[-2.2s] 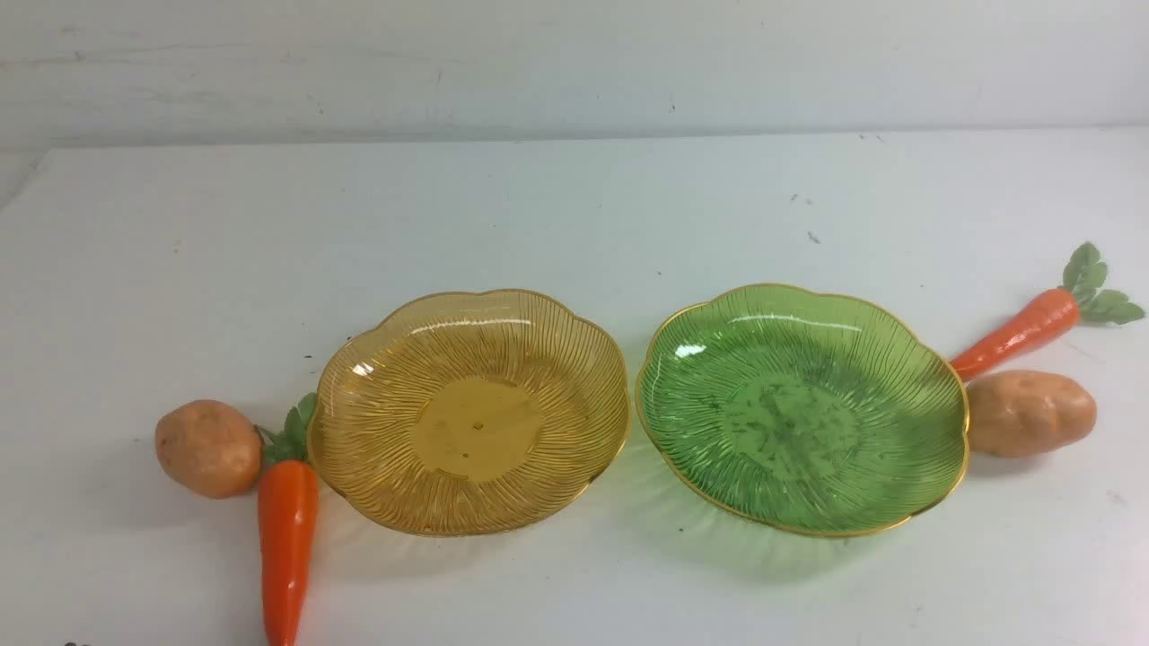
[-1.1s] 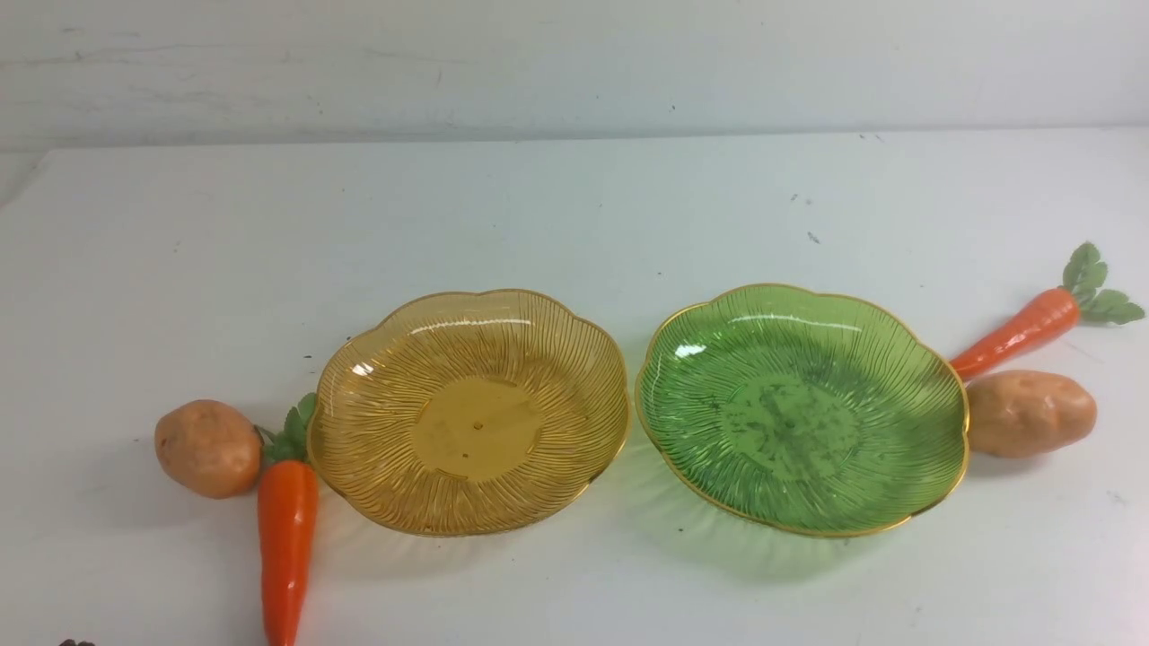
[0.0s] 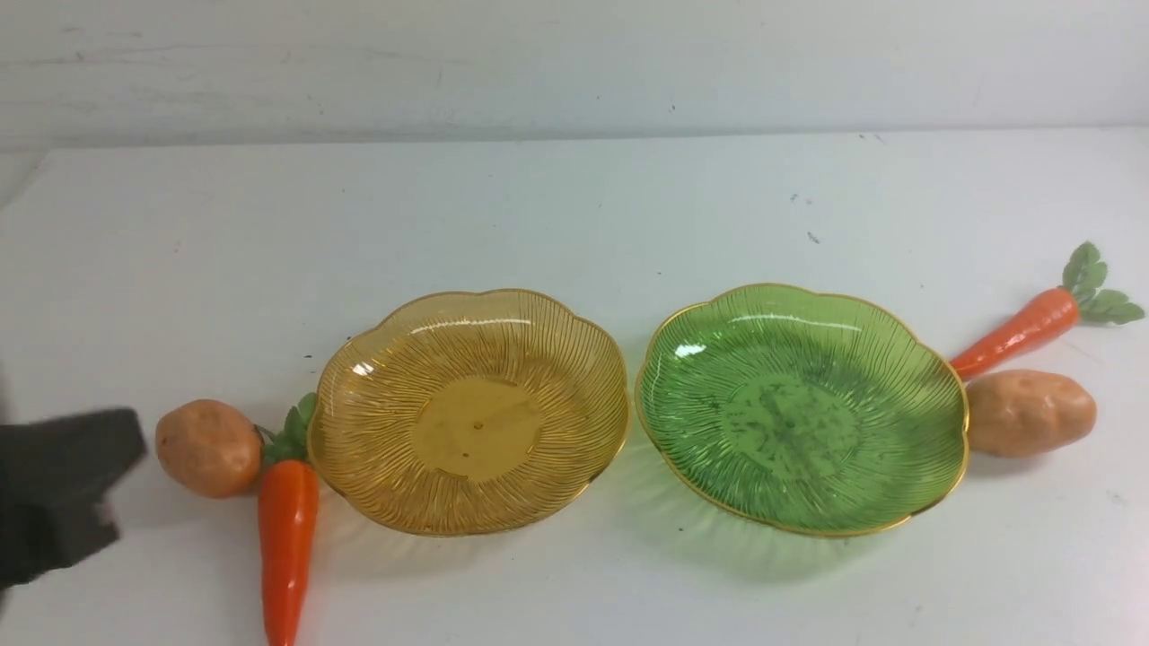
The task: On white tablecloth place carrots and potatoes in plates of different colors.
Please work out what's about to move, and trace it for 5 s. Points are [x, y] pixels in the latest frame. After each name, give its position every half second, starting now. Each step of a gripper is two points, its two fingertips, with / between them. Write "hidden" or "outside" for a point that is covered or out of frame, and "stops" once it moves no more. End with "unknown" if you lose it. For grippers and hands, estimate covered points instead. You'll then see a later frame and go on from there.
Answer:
thick orange carrot: [287, 517] [287, 517] [287, 517] [284, 513] [271, 443] [312, 336] [420, 373] [458, 404] stops
small round potato: [208, 449] [208, 449] [208, 449] [208, 449] [208, 449] [208, 449] [208, 449] [208, 449] [210, 448] [288, 379] [452, 297]
robot's left gripper: [131, 429]/[132, 429] [249, 574]/[249, 574] [260, 552]/[278, 553] [258, 587]/[322, 588] [232, 487]/[260, 486] [339, 376]/[380, 374] [304, 366]/[331, 366] [142, 398]/[181, 384] [167, 432]/[228, 404] [496, 237]/[547, 235] [753, 353]/[818, 371]

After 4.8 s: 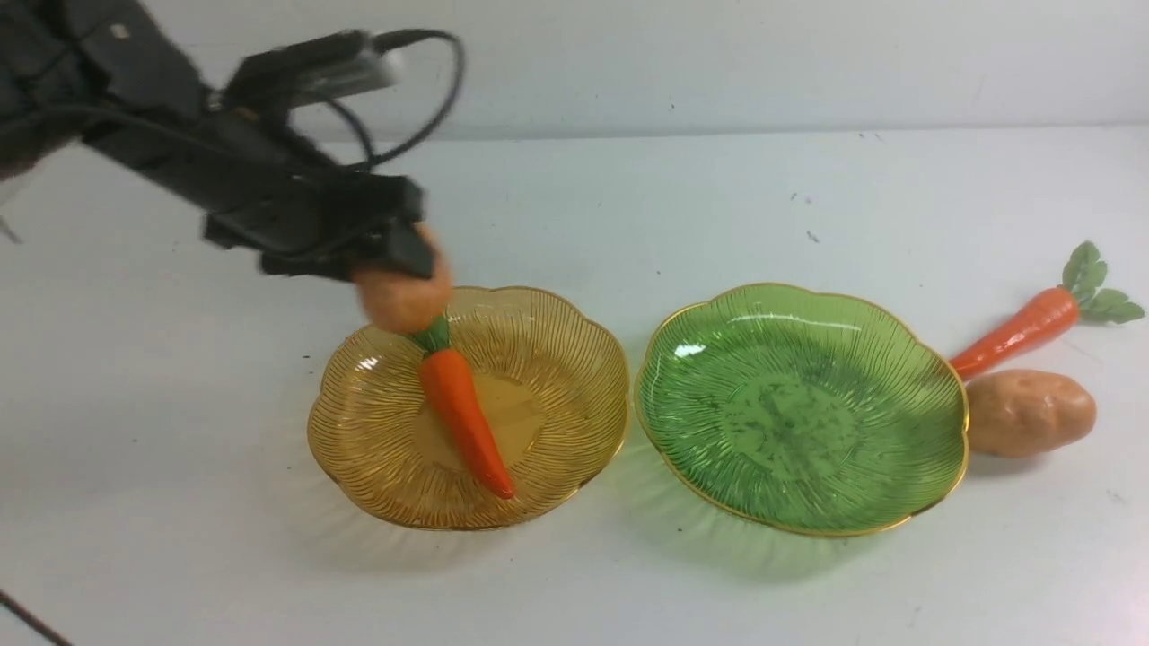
small round potato: [402, 278] [526, 325] [650, 373] [774, 420] [758, 415] stops
large oval potato: [1027, 413] [1027, 413] [1027, 413] [1027, 413] [1027, 413] [1026, 412] [1033, 406] [1080, 380] [1007, 386] [904, 401] [867, 413]
robot's left gripper: [753, 314]/[809, 328] [711, 327]/[784, 360] [546, 147]/[546, 147] [393, 267]/[393, 267] [379, 267]/[379, 267] stops
robot's right gripper: outside outside outside [1061, 354]/[1145, 402] [1006, 382]/[1086, 440] [1016, 385]/[1085, 434] [1059, 386]/[1137, 429] [970, 240]/[1050, 267] [851, 348]/[927, 354] [961, 240]/[1065, 230] [1025, 303]/[1111, 333]

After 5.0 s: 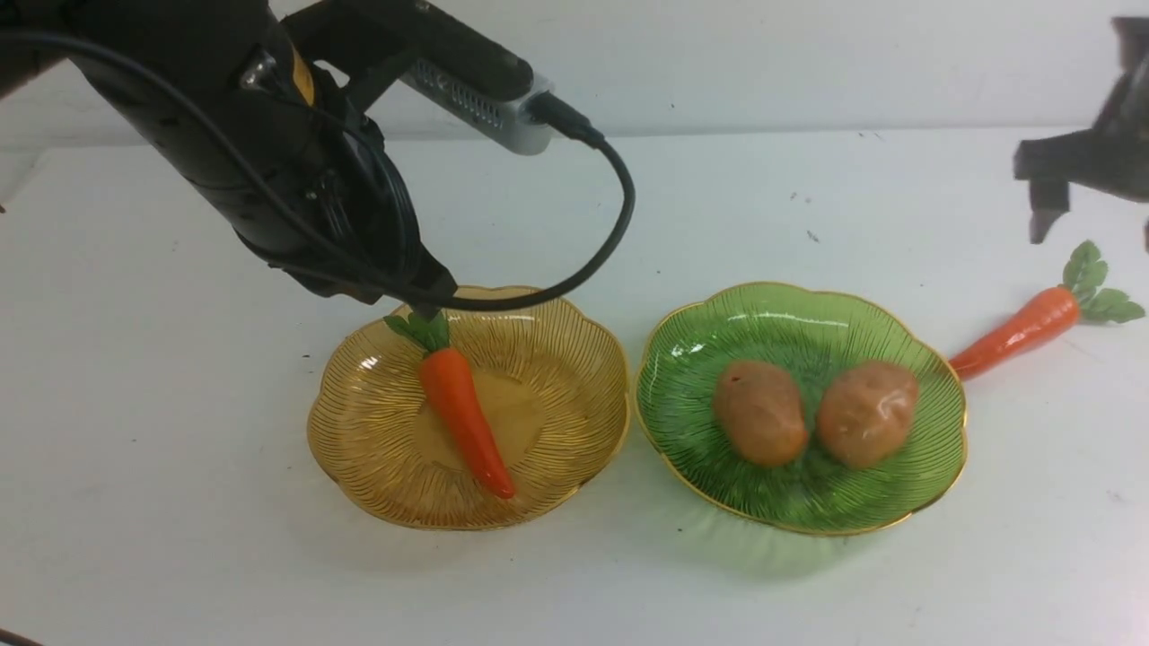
orange carrot with broad leaves: [1047, 316] [1047, 312] [1022, 246] [814, 92] [521, 318] [508, 382] stops
robot's left gripper: [374, 264]/[374, 264] [374, 264]/[374, 264] [367, 258]/[367, 258] [185, 137]/[185, 137] outside outside outside outside outside outside outside
robot's right gripper: [1025, 303]/[1111, 333] [997, 348]/[1061, 374] [1047, 168]/[1085, 183] [713, 117]/[750, 124] [490, 353]/[563, 343] [581, 146]/[638, 132] outside outside outside stops

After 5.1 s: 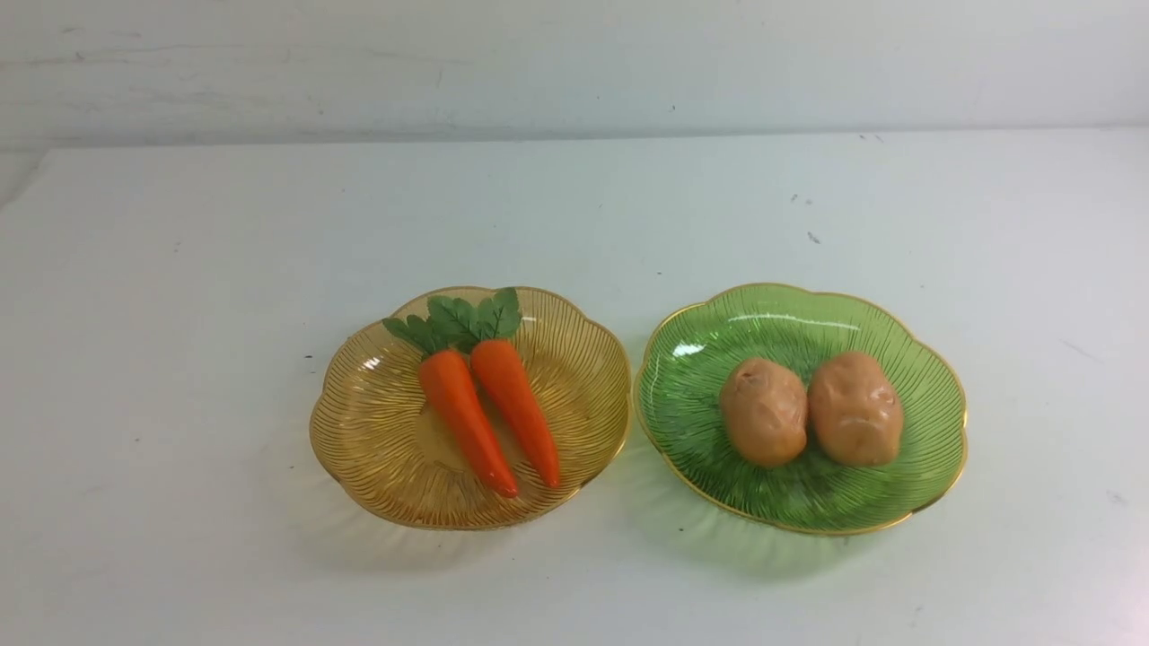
robot's left gripper: outside [25, 644]/[25, 644] outside stops

